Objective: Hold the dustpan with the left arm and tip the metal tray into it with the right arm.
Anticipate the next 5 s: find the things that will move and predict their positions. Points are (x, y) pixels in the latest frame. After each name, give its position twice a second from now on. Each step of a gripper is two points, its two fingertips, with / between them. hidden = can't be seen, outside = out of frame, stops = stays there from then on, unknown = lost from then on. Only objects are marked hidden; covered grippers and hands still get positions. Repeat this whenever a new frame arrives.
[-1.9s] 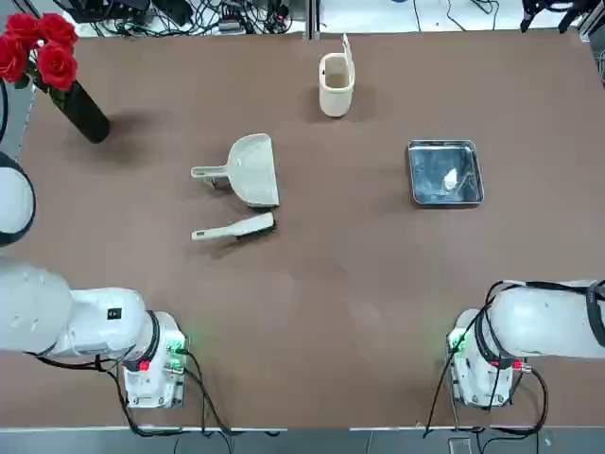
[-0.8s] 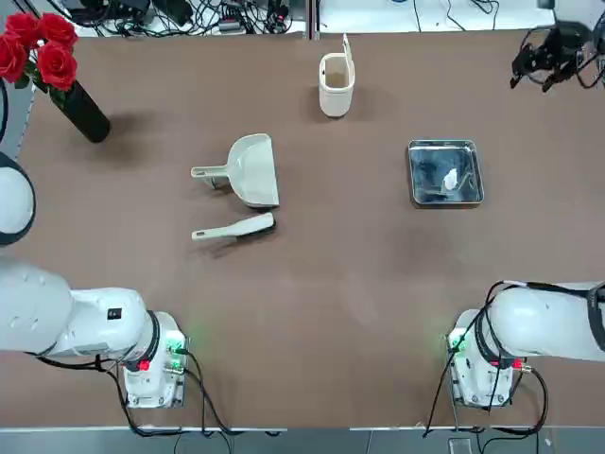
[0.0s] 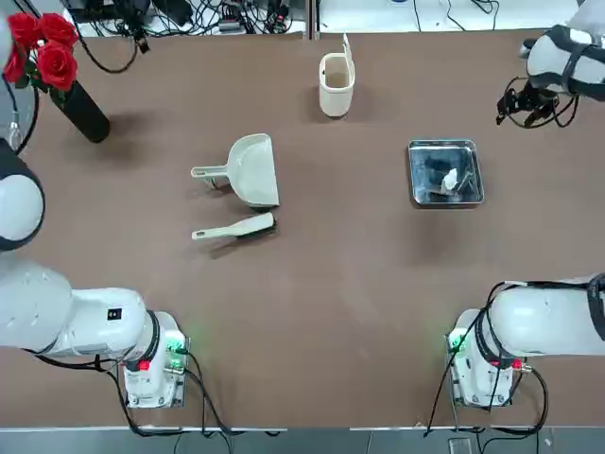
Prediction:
white dustpan: (244, 171) (244, 171) (244, 171) (244, 171) (244, 171) (244, 171) (244, 171) (243, 171) (241, 169) (253, 165) (280, 167)
metal tray: (445, 172) (445, 172) (445, 172) (445, 172) (445, 172) (444, 172) (440, 169) (434, 163) (432, 149) (429, 123) (421, 108)
crumpled white paper: (450, 180) (450, 180) (450, 180) (450, 180) (450, 180) (448, 180) (444, 177) (439, 170) (435, 156) (432, 131) (423, 115)
left gripper: (145, 52)/(138, 21) (172, 105)/(167, 72) (192, 144)/(189, 112) (200, 163)/(199, 134) (207, 182)/(206, 154) (210, 188)/(209, 163) (210, 180)/(210, 169) (209, 177)/(209, 167) (208, 173)/(208, 164) (220, 170)/(219, 160) (249, 176)/(248, 166)
right gripper: (498, 124)/(527, 127) (487, 142)/(514, 144) (476, 157)/(500, 160) (468, 167)/(488, 170) (465, 173)/(481, 175) (466, 174)/(476, 176) (464, 170)/(471, 172) (461, 161)/(468, 163) (459, 143)/(466, 145) (460, 116)/(467, 118) (454, 101)/(460, 103)

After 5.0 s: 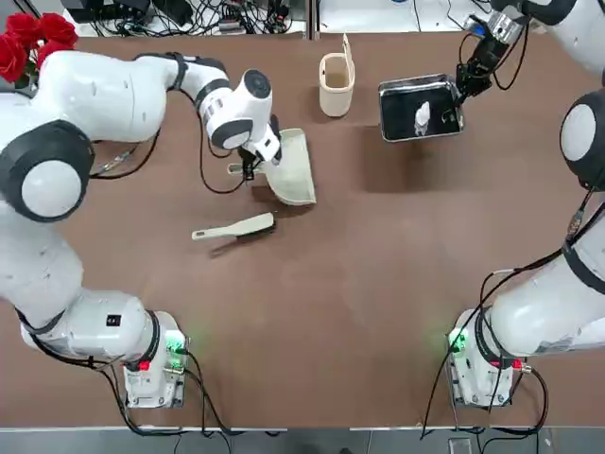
white dustpan: (280, 167) (306, 177) (320, 184) (323, 184) (323, 183) (322, 182) (321, 181) (321, 181) (321, 181) (321, 180) (316, 170)
metal tray: (421, 108) (412, 101) (413, 113) (401, 120) (382, 135) (372, 148) (367, 148) (361, 142) (375, 127) (406, 105) (440, 113)
crumpled white paper: (423, 115) (412, 109) (405, 118) (369, 122) (348, 137) (340, 146) (332, 155) (319, 176) (318, 174) (317, 173) (312, 163)
left gripper: (249, 176)/(248, 166) (275, 188)/(274, 177) (291, 195)/(290, 184) (294, 193)/(293, 183) (293, 192)/(292, 182) (292, 191)/(291, 181) (292, 191)/(291, 181) (292, 191)/(291, 181) (292, 191)/(291, 181) (291, 190)/(291, 179) (287, 179)/(286, 168)
right gripper: (454, 101)/(460, 103) (448, 92)/(455, 94) (448, 92)/(455, 94) (436, 94)/(443, 96) (410, 104)/(417, 106) (391, 115)/(398, 117) (381, 114)/(388, 116) (377, 110)/(384, 112) (397, 92)/(403, 94) (436, 78)/(443, 79) (472, 97)/(479, 100)

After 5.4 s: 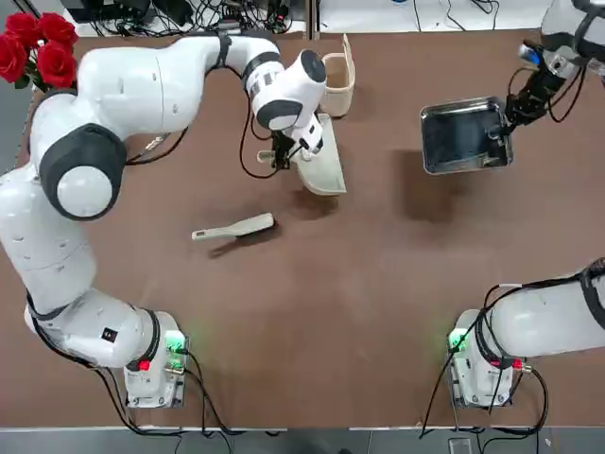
white dustpan: (310, 156) (294, 124) (280, 94) (269, 68) (264, 45) (272, 34) (283, 30) (291, 31) (294, 25) (305, 22) (316, 26)
metal tray: (466, 135) (458, 152) (452, 164) (450, 169) stops
crumpled white paper: (306, 150) (291, 118) (277, 89) (266, 64) (259, 41) (267, 31) (286, 41) (304, 58) (310, 50) (316, 46) hidden
left gripper: (281, 165)/(280, 153) (261, 133)/(260, 122) (244, 106)/(243, 95) (233, 85)/(232, 74) (226, 66)/(225, 54) (235, 52)/(233, 41) (251, 47)/(249, 37) (263, 45)/(260, 36) (267, 36)/(264, 27) (276, 30)/(273, 20) (286, 25)/(283, 17)
right gripper: (497, 131)/(504, 134) (487, 152)/(493, 154) (480, 165)/(486, 168) (478, 168)/(485, 171) (475, 167)/(487, 174) (483, 139)/(503, 148) (497, 89)/(524, 95) (505, 46)/(540, 47) (508, 34)/(545, 33) stops

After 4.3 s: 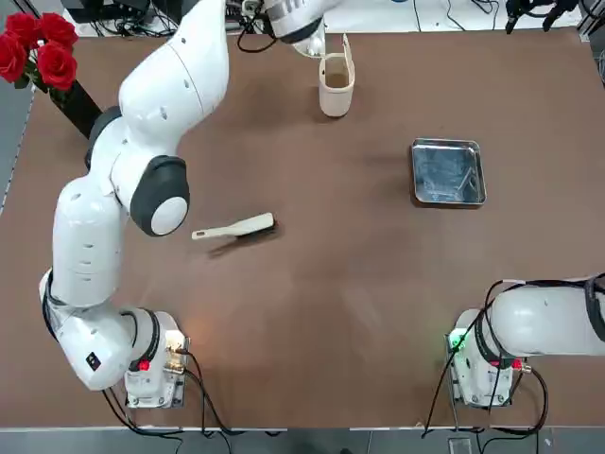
white dustpan: (301, 21) (311, 24) (320, 30) (327, 38) (330, 37) (311, 35) (283, 46) (261, 93) (251, 143) (245, 168) (247, 172)
crumpled white paper: (316, 46) hidden hidden hidden hidden hidden (337, 86) stops
left gripper: (271, 31)/(268, 22) (282, 27)/(279, 18) (292, 26)/(289, 17) (300, 30)/(297, 21) (302, 33)/(299, 24) (281, 38)/(279, 28) (249, 52)/(249, 40) (226, 95)/(227, 84) (215, 140)/(217, 129) (210, 161)/(211, 151) (213, 174)/(213, 157)

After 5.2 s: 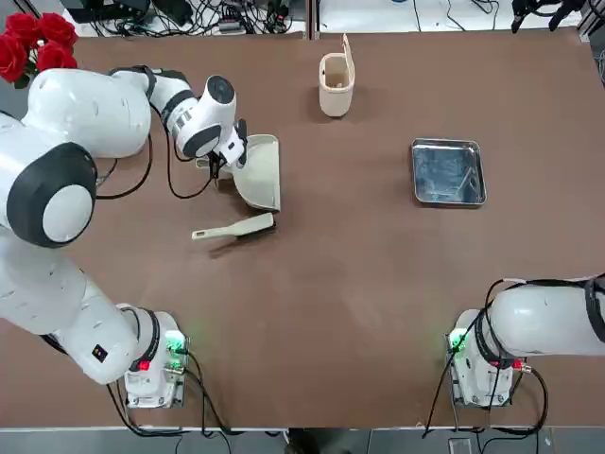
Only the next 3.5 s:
left gripper: (215, 179)/(215, 158) (216, 167)/(215, 139) outside outside outside outside outside outside

